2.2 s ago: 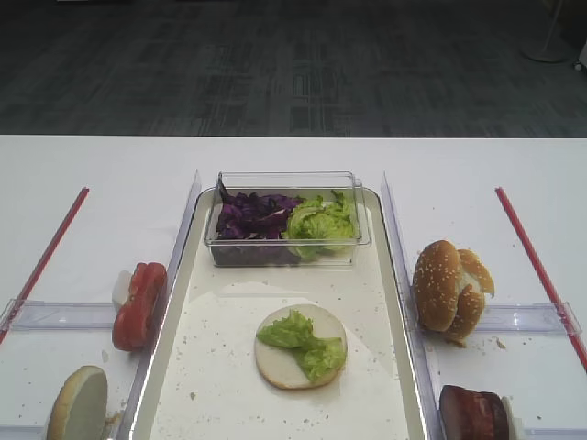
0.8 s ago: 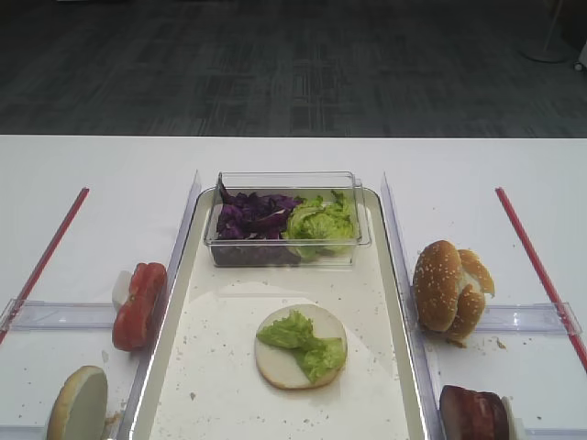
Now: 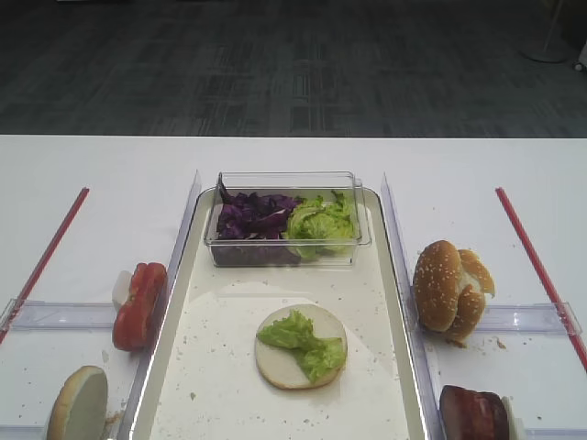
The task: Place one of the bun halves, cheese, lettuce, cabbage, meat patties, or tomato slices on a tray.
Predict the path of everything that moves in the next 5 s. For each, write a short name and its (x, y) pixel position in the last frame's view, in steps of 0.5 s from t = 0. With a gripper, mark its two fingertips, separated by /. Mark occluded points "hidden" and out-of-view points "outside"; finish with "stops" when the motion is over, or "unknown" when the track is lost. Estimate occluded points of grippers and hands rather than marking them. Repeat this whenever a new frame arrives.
robot's left gripper: outside outside outside outside outside outside/(27, 262) (20, 271)/(70, 274) (101, 280)/(152, 286) (134, 278)/(184, 281) (143, 278)/(187, 280) (145, 294)/(188, 297)

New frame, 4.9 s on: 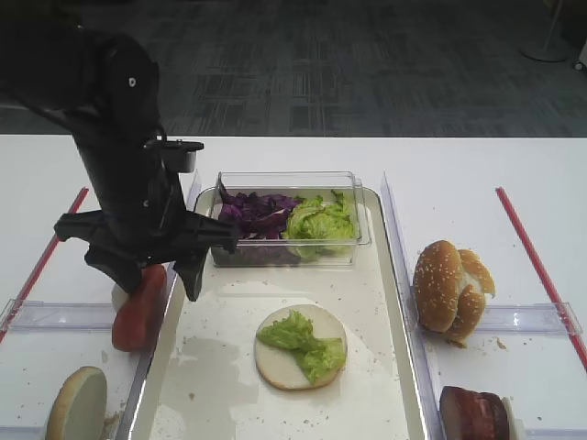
red tomato slice: (146, 306) (148, 306) (147, 306) (146, 300) (145, 280) (223, 271) (310, 269) (308, 286) (309, 312) (311, 331) (310, 336)
robot's left gripper: (146, 291)/(189, 293) (147, 296)/(177, 299) (141, 293)/(153, 295) (146, 294)/(147, 294) (138, 268)/(138, 268) (238, 277)/(239, 277) (310, 259)/(311, 259) (310, 280)/(310, 280) (314, 305)/(314, 305) (314, 320)/(314, 319) (312, 328)/(313, 328)

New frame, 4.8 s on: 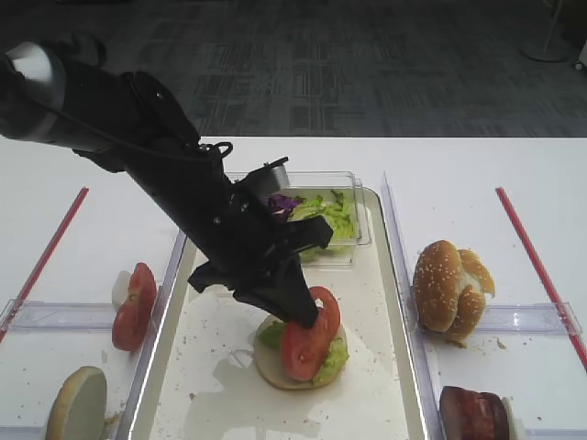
red tomato slice: (310, 334) (310, 340) (299, 348) (295, 351) stops
robot's left gripper: (313, 325)/(313, 325) (309, 328)/(315, 326) (288, 334)/(336, 321) (271, 335)/(320, 324) (257, 310)/(304, 298) (220, 282)/(271, 278) (148, 263)/(200, 272) (125, 258)/(179, 264) outside/(58, 232) outside/(18, 234) outside

